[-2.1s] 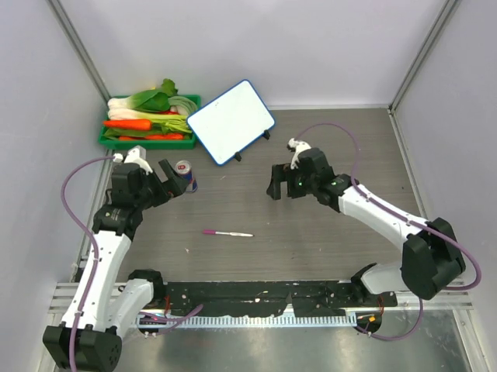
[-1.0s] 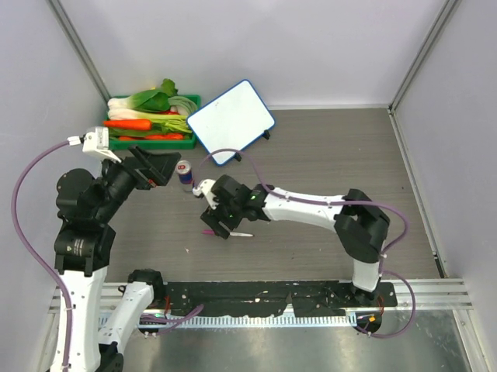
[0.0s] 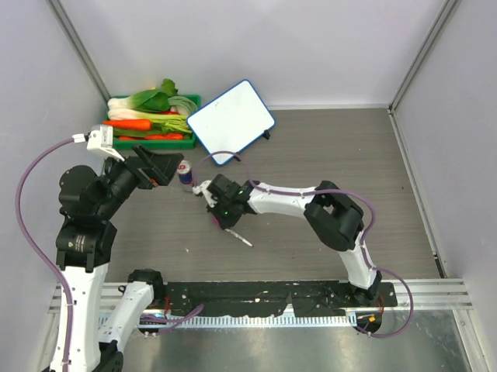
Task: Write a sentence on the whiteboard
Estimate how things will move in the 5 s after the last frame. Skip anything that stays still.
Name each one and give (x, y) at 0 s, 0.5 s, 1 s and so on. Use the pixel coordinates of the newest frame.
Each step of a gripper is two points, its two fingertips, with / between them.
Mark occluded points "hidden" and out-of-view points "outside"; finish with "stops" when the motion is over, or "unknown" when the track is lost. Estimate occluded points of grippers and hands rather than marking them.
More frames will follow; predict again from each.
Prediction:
white marker with magenta cap: (232, 232) (278, 173) (295, 160) (300, 157) (301, 157) (268, 147) (243, 145) (244, 153) (244, 158) (244, 161) (243, 164)
robot's left gripper: (158, 155)/(182, 152) (187, 167)/(205, 160) (270, 172)/(283, 170) (290, 171)/(296, 171) (293, 175)/(293, 175) (263, 161)/(264, 161) (236, 162)/(237, 162) (233, 174)/(233, 174) (232, 178)/(233, 179) (232, 182)/(232, 182) (232, 184)/(232, 185)
robot's right gripper: (225, 226)/(225, 225) (278, 152)/(279, 152) (300, 147)/(301, 148) (305, 145)/(306, 145) (306, 145)/(307, 146) (294, 144)/(309, 155) (271, 149)/(282, 153) (238, 164)/(241, 160) (235, 166)/(235, 163) (235, 169)/(235, 167) (234, 172)/(234, 171)

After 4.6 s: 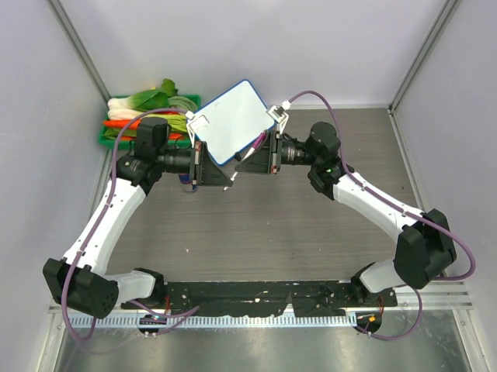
white marker with magenta cap: (244, 162) (243, 165) (258, 172) (279, 179) (293, 172) (303, 171) (307, 172) (308, 173) (309, 174) (310, 174) (314, 175)
blue-framed whiteboard: (231, 122) (231, 122) (231, 122) (231, 122) (231, 122) (231, 122) (231, 122) (231, 122) (236, 123) (245, 136) (259, 172)
robot's left gripper: (232, 182)/(232, 182) (232, 186)/(233, 186) (226, 191)/(234, 194) (235, 199)/(248, 201) (209, 198)/(231, 193) (216, 179)/(241, 170) (231, 167)/(252, 161) (235, 160)/(250, 156) (239, 159)/(240, 158) (237, 174)/(239, 174) (249, 214)/(251, 214)
robot's right gripper: (235, 169)/(235, 168) (233, 173)/(233, 172) (235, 177)/(236, 177) (268, 183)/(270, 183) (277, 178)/(280, 178) (297, 171)/(299, 172) (298, 174)/(300, 175) (298, 175)/(301, 176) (298, 177)/(300, 178) (300, 177)/(303, 178) (305, 177)/(308, 178)

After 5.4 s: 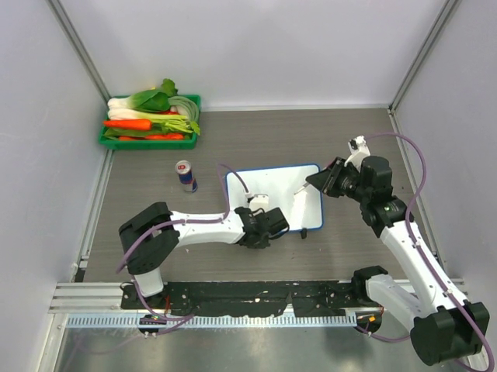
white marker with magenta cap: (316, 177) (318, 178) (319, 178) (319, 177) (319, 177) (318, 177) (313, 175) (307, 173) (304, 180) (303, 198) (304, 207)
robot's left gripper: (256, 241)/(258, 241) (255, 255)/(275, 256) (251, 238)/(275, 240) (257, 246)/(278, 247) (259, 244)/(282, 247) (245, 196)/(270, 195) (212, 189)/(229, 181) (219, 197)/(230, 191) (213, 199)/(227, 193) (206, 215)/(223, 206) (206, 217)/(223, 210)
robot's right gripper: (308, 179)/(311, 179) (310, 181)/(313, 181) (311, 179)/(314, 180) (311, 180)/(314, 180) (311, 180)/(314, 180) (310, 179)/(312, 179) (305, 176)/(307, 176) (299, 175)/(301, 175) (288, 179)/(290, 179) (294, 199)/(296, 199) (298, 210)/(300, 210)

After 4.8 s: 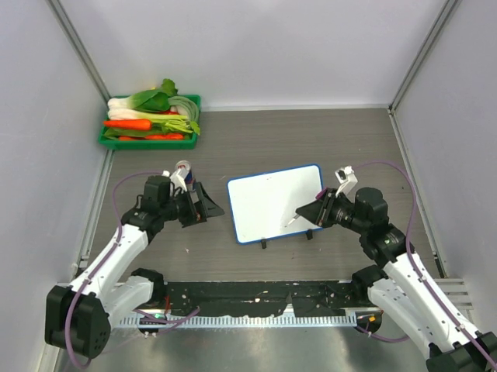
white marker with magenta cap: (306, 208) (300, 204) (298, 201) (299, 200) (299, 200) (298, 199) (297, 192) (294, 188) (286, 184) (279, 181) (278, 180)
robot's left gripper: (206, 218)/(223, 211) (206, 217)/(223, 210) (203, 214)/(221, 208) (203, 214)/(221, 208) (203, 215)/(221, 208) (203, 217)/(220, 210) (219, 205)/(232, 199) (233, 192)/(239, 190) (240, 196)/(243, 196) (240, 200)/(242, 200) (240, 202)/(242, 202)
robot's right gripper: (297, 210)/(300, 210) (293, 208)/(295, 208) (289, 204)/(291, 204) (290, 203)/(292, 203) (290, 203)/(293, 202) (290, 202)/(292, 202) (288, 195)/(290, 195) (285, 192)/(287, 192) (277, 187)/(279, 187) (270, 185)/(272, 184) (270, 184)/(273, 183)

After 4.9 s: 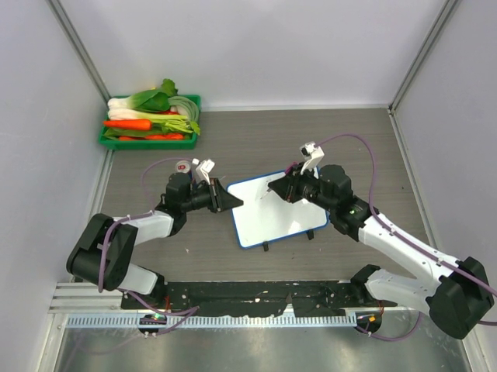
white marker with magenta cap: (279, 181) (275, 179) (267, 172) (262, 169) (262, 171) (262, 178) (262, 178) stops
robot's right gripper: (270, 184)/(272, 183) (266, 183)/(269, 182) (257, 174)/(260, 173) (253, 172)/(256, 171) (254, 174)/(257, 173) (253, 183)/(256, 182) (254, 184)/(257, 183) (253, 179)/(256, 178) (253, 179)/(256, 178) (255, 178)/(258, 177) (258, 177)/(261, 176)

